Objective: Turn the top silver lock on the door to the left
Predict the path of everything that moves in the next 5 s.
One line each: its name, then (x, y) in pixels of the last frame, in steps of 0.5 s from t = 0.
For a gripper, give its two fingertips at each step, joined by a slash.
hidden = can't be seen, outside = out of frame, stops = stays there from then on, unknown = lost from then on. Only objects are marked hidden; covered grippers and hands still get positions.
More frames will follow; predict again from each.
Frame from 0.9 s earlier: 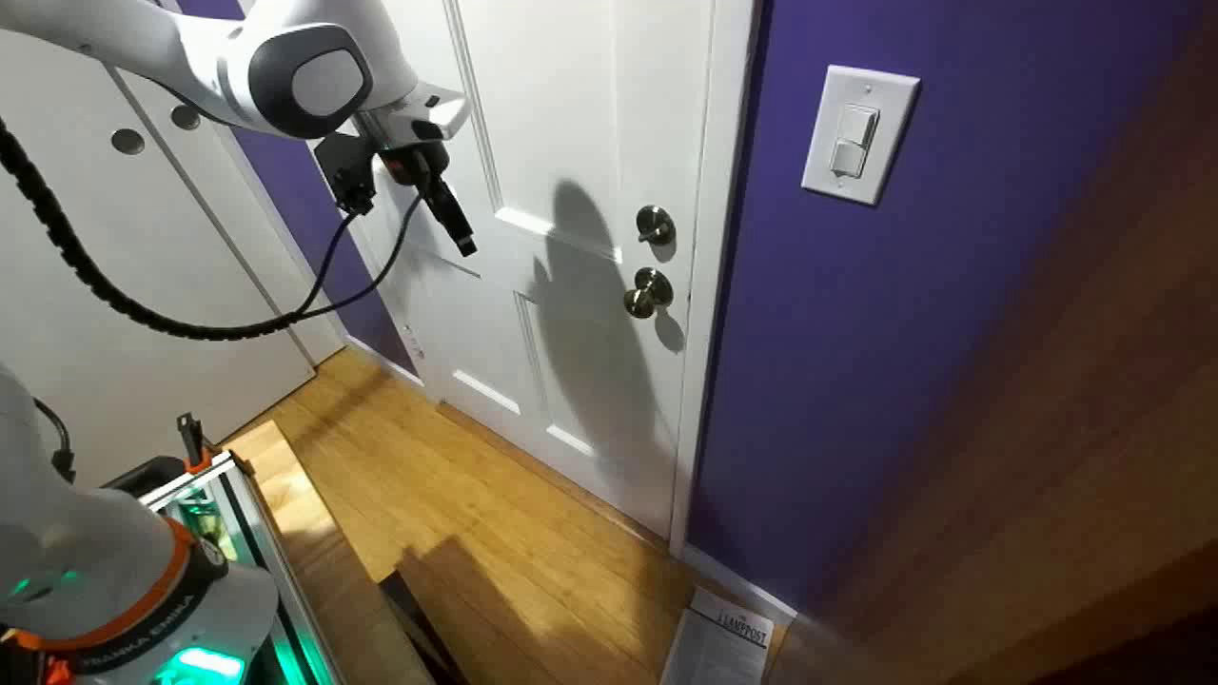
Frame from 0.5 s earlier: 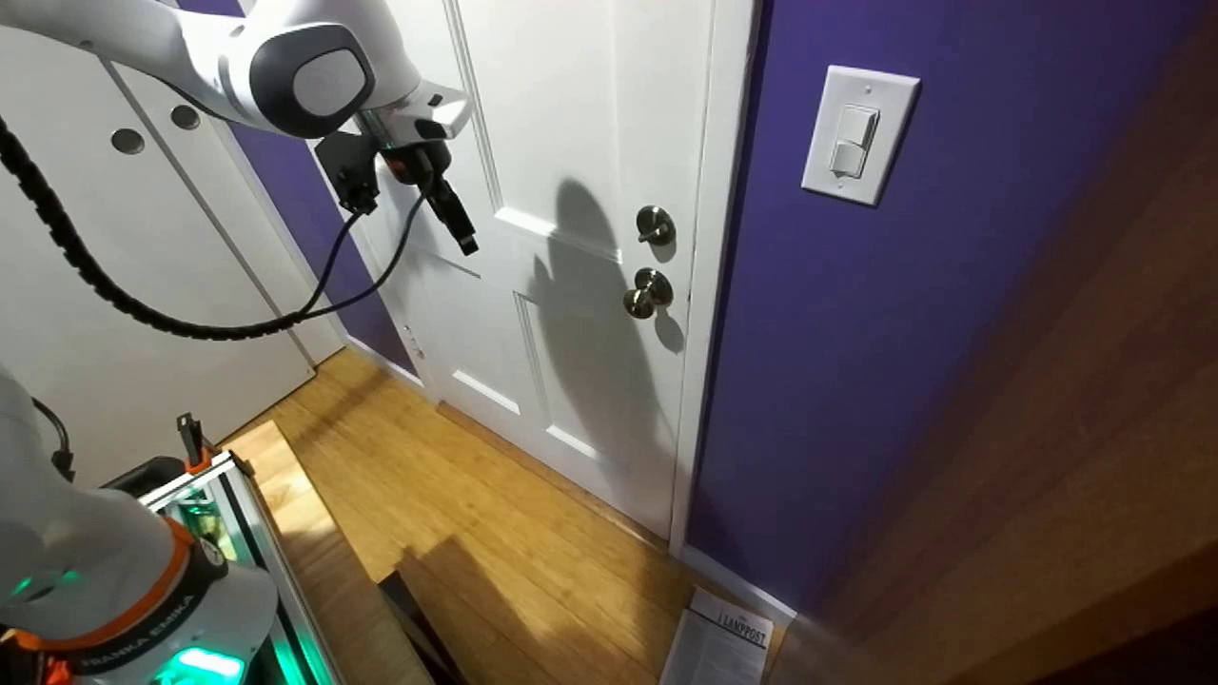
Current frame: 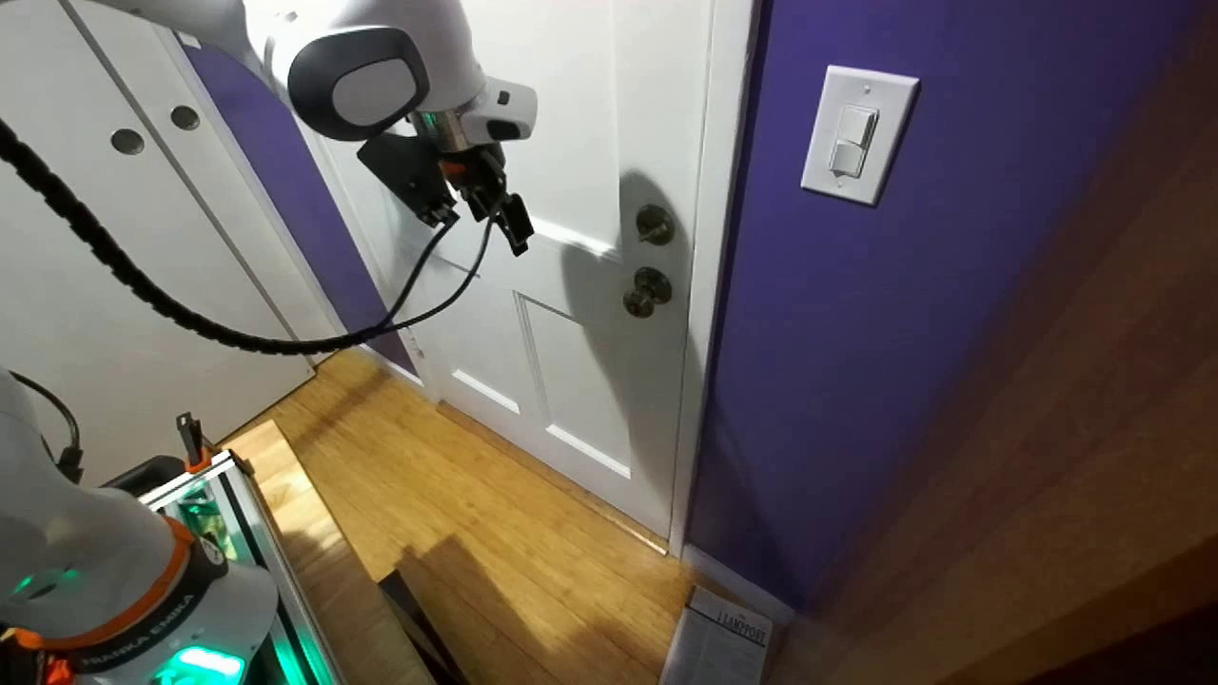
gripper: (522, 252)/(485, 221) (567, 264)/(520, 227) (604, 269)/(554, 230) (605, 263)/(555, 225) (632, 264)/(584, 226) (650, 256)/(614, 225) (650, 244)/(640, 237) stops

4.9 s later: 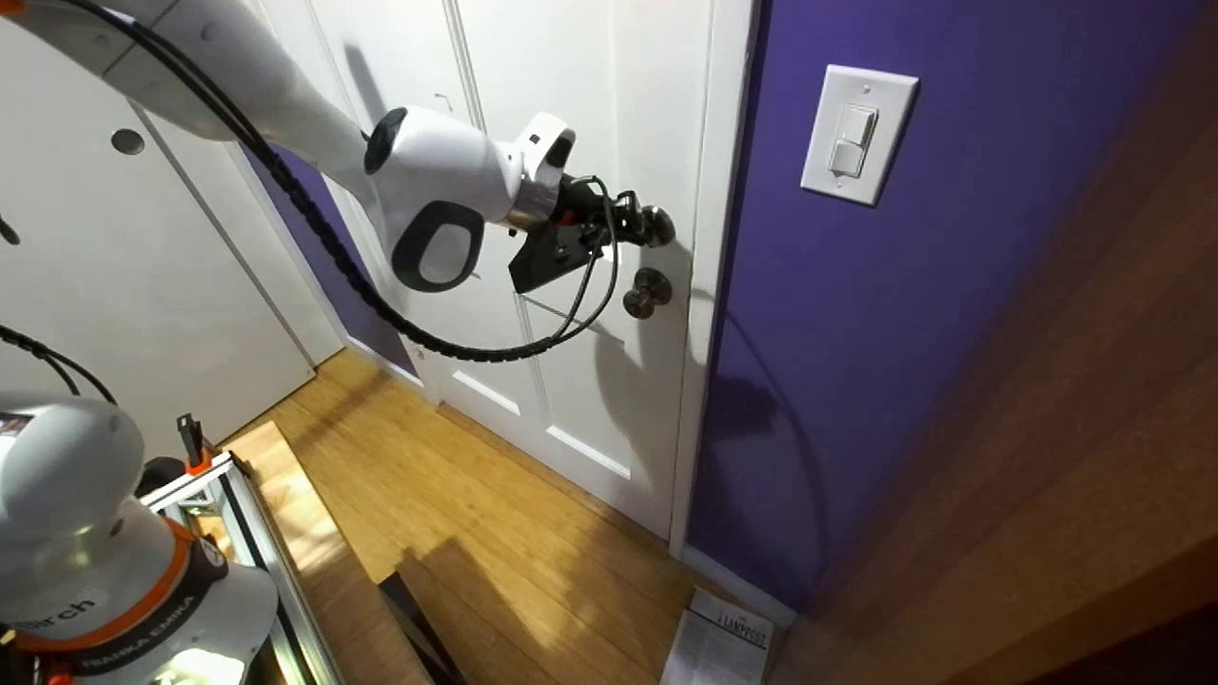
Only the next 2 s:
gripper: (648, 236)/(643, 238) (643, 232)/(639, 237) (623, 214)/(619, 221) (610, 259)/(596, 271) (616, 243)/(559, 264)

